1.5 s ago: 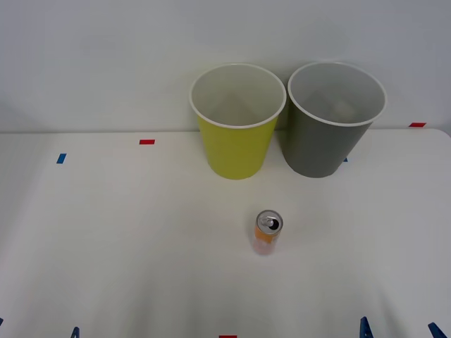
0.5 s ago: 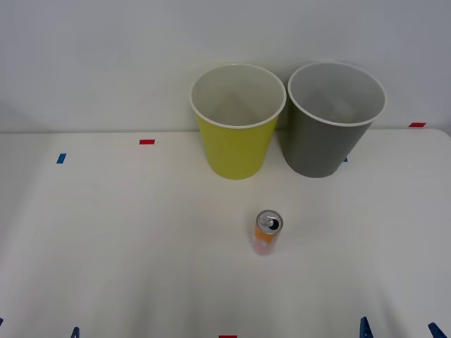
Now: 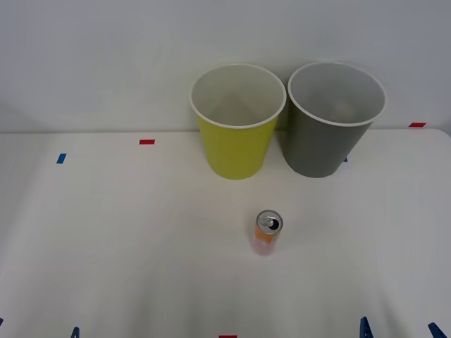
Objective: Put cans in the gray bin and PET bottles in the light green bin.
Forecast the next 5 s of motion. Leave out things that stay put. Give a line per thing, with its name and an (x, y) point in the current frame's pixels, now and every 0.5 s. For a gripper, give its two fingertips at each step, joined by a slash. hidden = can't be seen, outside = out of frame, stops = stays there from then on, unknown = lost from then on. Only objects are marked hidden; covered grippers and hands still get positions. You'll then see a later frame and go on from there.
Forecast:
robot's right gripper: (368, 321)/(429, 325) (368, 321)/(429, 325) (368, 321)/(429, 325) (361, 320)/(421, 324) (343, 316)/(404, 311) (317, 312)/(371, 294) (298, 288)/(347, 266) (275, 272)/(321, 248) (263, 262)/(308, 238) (258, 254)/(302, 231) (256, 246)/(299, 224)

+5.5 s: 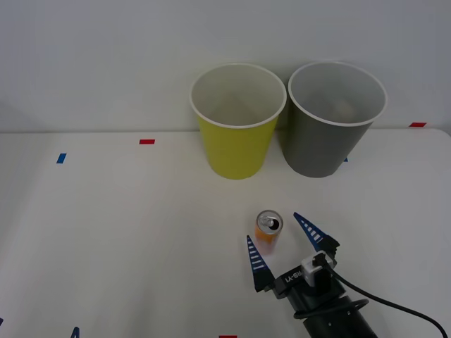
orange and pink drink can: (268, 232) (268, 232) (268, 232) (270, 233) (270, 232) (272, 232) (276, 225) (289, 211) (298, 194) (308, 169) (323, 145)
robot's right gripper: (248, 236)/(291, 214) (244, 230)/(286, 209) (249, 224)/(279, 209) (259, 220)/(266, 216) (262, 218)/(265, 216) (265, 216)/(265, 216) (268, 206)/(269, 206) (281, 192)/(282, 192) (290, 170)/(291, 170) (300, 151)/(301, 151) (315, 117)/(316, 117)

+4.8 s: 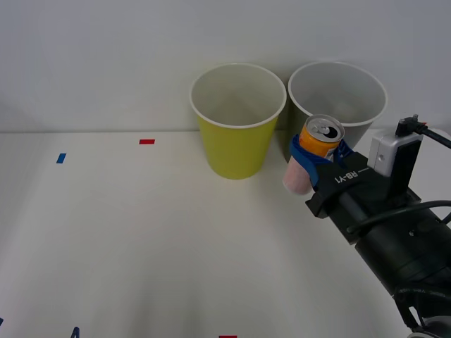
orange and pink drink can: (314, 154) (336, 131) (355, 127) (366, 118) (374, 98) (381, 78) (395, 41) (405, 19) (398, 15) (387, 12) (379, 16)
robot's right gripper: (304, 131)/(305, 131) (331, 105)/(332, 105) (355, 93)/(356, 93) (360, 97)/(361, 97) (371, 66)/(372, 66) (378, 50)/(379, 50) (401, 1)/(402, 1) outside outside outside outside

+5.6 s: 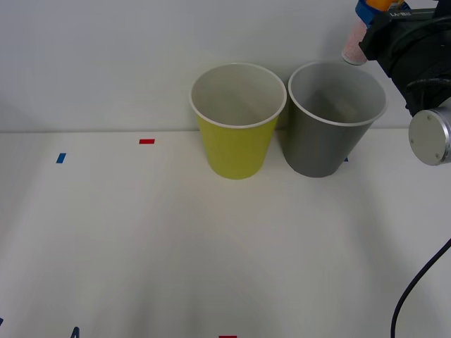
orange and pink drink can: (371, 23) (323, 117) hidden hidden hidden hidden hidden hidden hidden hidden hidden
robot's right gripper: outside outside outside outside (384, 38)/outside (411, 92)/outside (408, 135)/outside (395, 140)/outside (391, 206)/outside (391, 248)/outside (397, 294)/outside

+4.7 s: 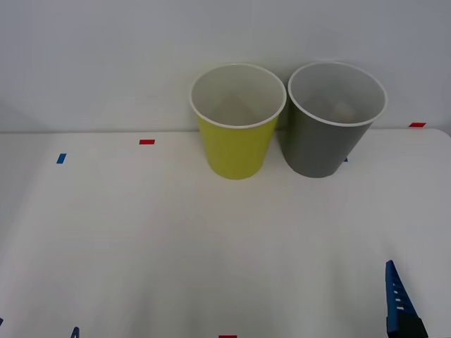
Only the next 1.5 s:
robot's right gripper: (394, 268)/outside (399, 312)/outside (396, 323)/outside (396, 323)/outside

